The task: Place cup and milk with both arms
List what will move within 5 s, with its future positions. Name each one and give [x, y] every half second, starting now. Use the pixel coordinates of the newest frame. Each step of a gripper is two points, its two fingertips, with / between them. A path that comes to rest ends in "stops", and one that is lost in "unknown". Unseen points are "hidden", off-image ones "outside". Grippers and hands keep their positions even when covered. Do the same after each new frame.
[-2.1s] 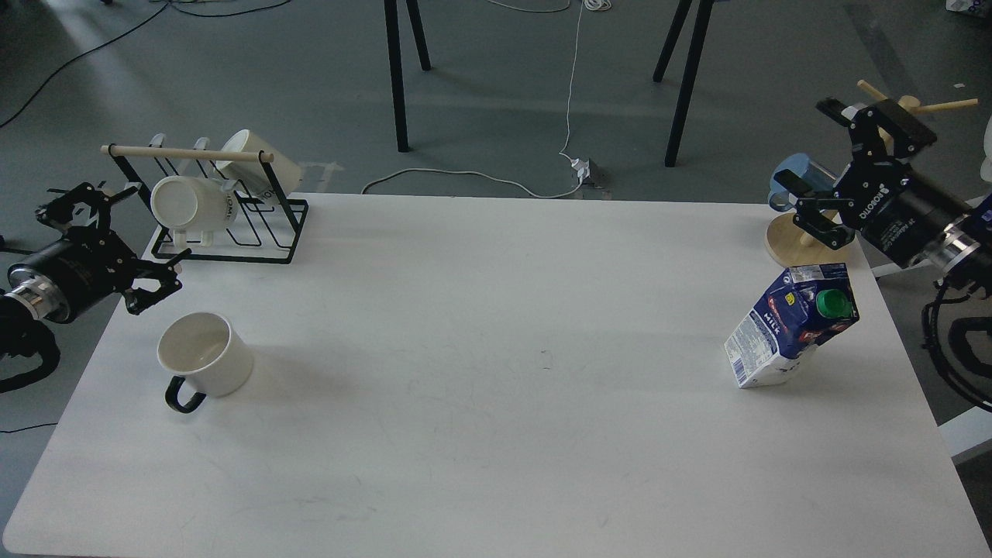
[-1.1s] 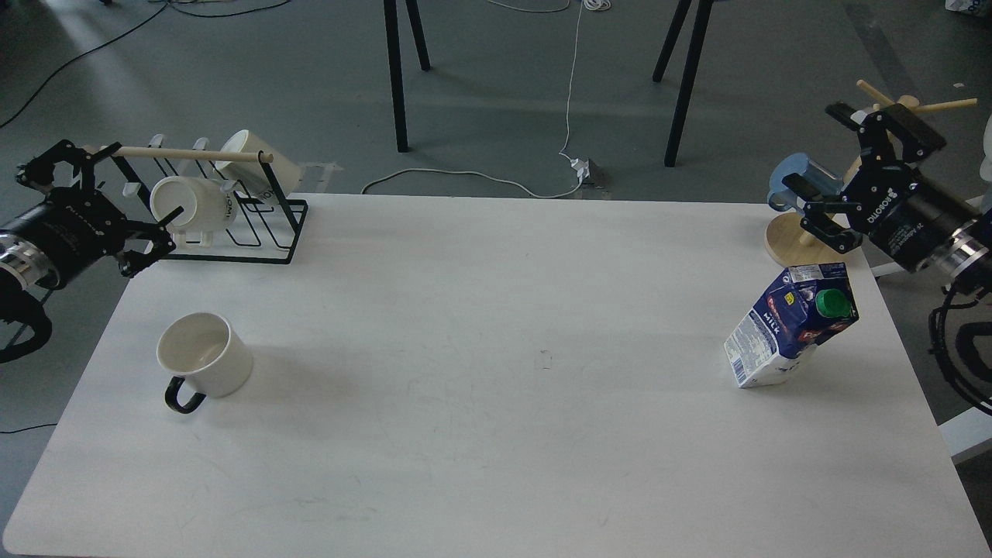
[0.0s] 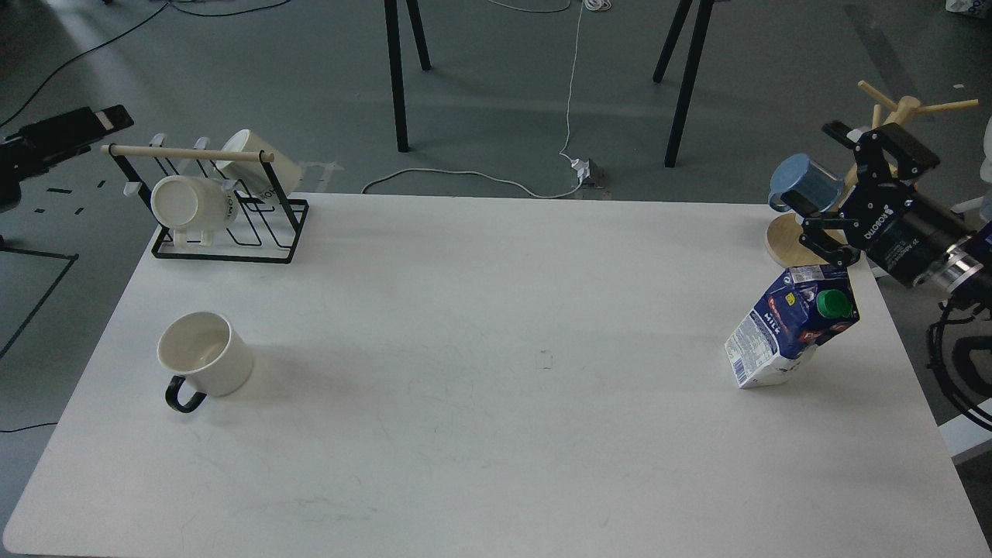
white mug with black handle: [205, 358] [205, 358] [205, 358] [205, 358] [205, 358] [205, 358] [206, 358] [202, 363] [292, 325] [392, 281] [487, 349]
robot's left gripper: [119, 124]/[75, 146] [208, 309]/[155, 298] [184, 316]/[128, 309] [179, 253]/[121, 250] [194, 297]/[137, 293] [194, 312]/[136, 310] [192, 338]/[136, 336] [179, 362]/[178, 362] [163, 319]/[163, 319] [342, 237]/[342, 237] [480, 341]/[480, 341]
robot's right gripper: [825, 128]/[785, 192] [830, 135]/[791, 198] [830, 142]/[792, 204] [824, 149]/[787, 211] [825, 155]/[788, 216] [823, 160]/[786, 221] [820, 164]/[785, 225] [820, 168]/[785, 229] [822, 169]/[787, 229] [893, 104]/[831, 166] [923, 96]/[847, 154]

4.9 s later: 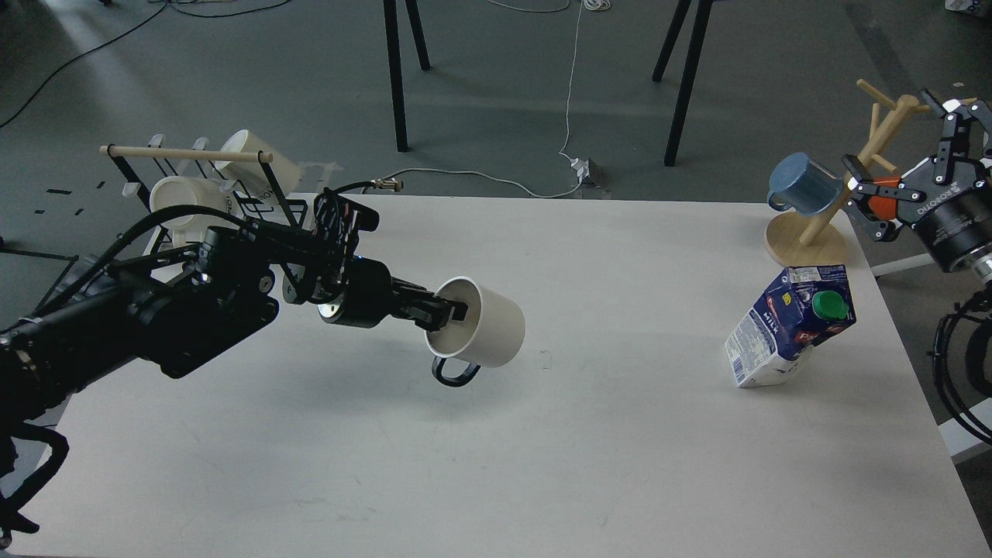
white mug with black handle: [476, 325] [503, 389] [493, 395] [485, 398] [481, 400] [486, 398] [493, 395] stops
robot's left gripper: [463, 320]/[463, 320] [488, 370]/[488, 369] [482, 372]/[480, 370] [474, 379]/[466, 371] [475, 384]/[448, 358] [465, 340]/[426, 320] [389, 165]/[370, 198] [250, 145]/[263, 197] [254, 172]/[266, 223] [272, 202]/[283, 252] [301, 228]/[308, 275]
robot's right gripper: [923, 96]/[849, 155] [916, 100]/[841, 157] [919, 109]/[846, 165] [919, 113]/[846, 168] [918, 117]/[846, 172] [915, 118]/[844, 174] [982, 42]/[883, 97] outside/[971, 108] outside outside [924, 425]/[851, 451]

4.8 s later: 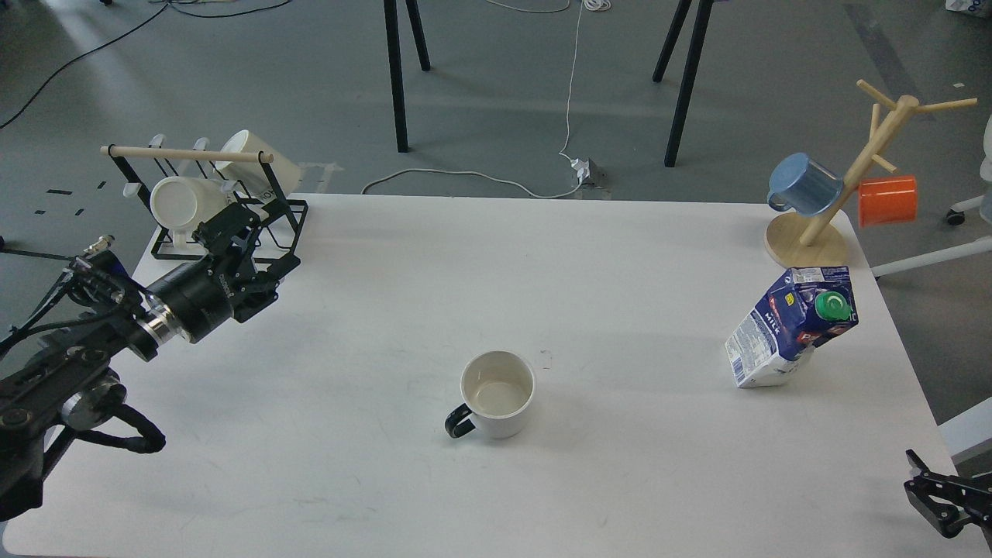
blue and white milk carton: [791, 325] [791, 325] [791, 325] [791, 325] [789, 325] [784, 325] [768, 325] [711, 316] [655, 319] [622, 340] [601, 361]
robot's left gripper: [284, 216]/[294, 265] [307, 240]/[312, 287] [305, 248]/[310, 295] [304, 269]/[307, 315] [304, 276]/[305, 322] [300, 284]/[301, 330] [294, 288]/[295, 334] [292, 293]/[291, 339] stops
robot's right gripper: [986, 430]/[907, 454] [855, 406]/[788, 432] [821, 372]/[756, 396] [826, 354]/[759, 375] [805, 345]/[738, 362] [785, 344]/[746, 352] [782, 349]/[757, 354] [725, 335]/[701, 342] [662, 334]/[639, 344] [619, 360]/[596, 373] [606, 376]/[583, 388]

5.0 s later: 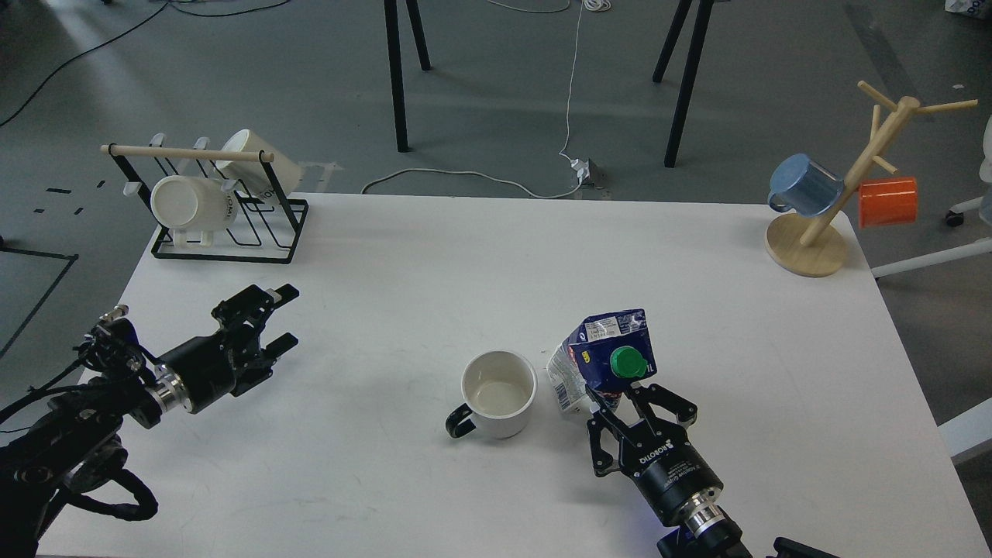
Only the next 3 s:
robot's left gripper: [290, 298]/[289, 344] [287, 299]/[286, 345] [287, 300]/[285, 346] [287, 300]/[286, 346] [287, 301]/[285, 346] [287, 266]/[286, 311] [273, 207]/[274, 254]
robot's right gripper: [605, 376]/[582, 389] [605, 380]/[573, 398] [623, 381]/[569, 412] [641, 428]/[586, 465] [830, 319]/[762, 357] [801, 142]/[739, 192] [753, 135]/[701, 188]

